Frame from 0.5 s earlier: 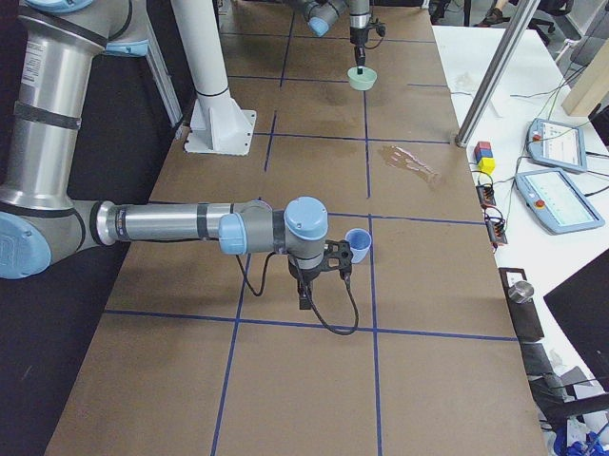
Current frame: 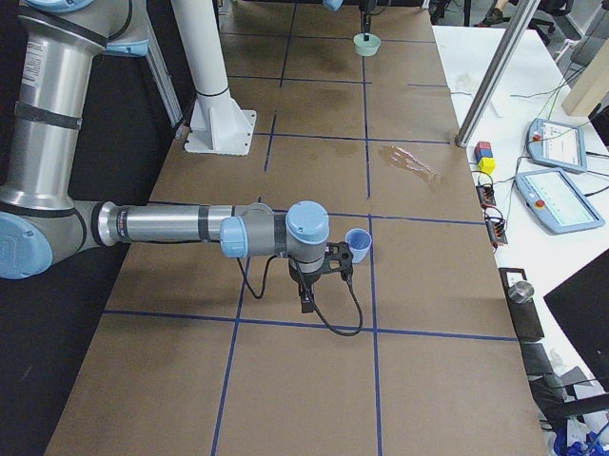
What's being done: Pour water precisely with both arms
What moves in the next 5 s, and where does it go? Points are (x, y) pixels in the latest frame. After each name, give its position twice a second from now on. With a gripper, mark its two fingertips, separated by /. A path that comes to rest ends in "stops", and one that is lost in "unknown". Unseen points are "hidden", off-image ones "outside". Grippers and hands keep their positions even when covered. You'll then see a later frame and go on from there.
light green bowl: (366, 45) (361, 48) (355, 52) (351, 55) (349, 59) stops
robot's left gripper: (370, 41)/(370, 41) (363, 37)/(363, 37) (358, 41)/(358, 41) (353, 52)/(353, 52) (351, 53)/(351, 55) (351, 46)/(350, 50) (359, 27)/(358, 31) (363, 6)/(359, 13) outside outside outside

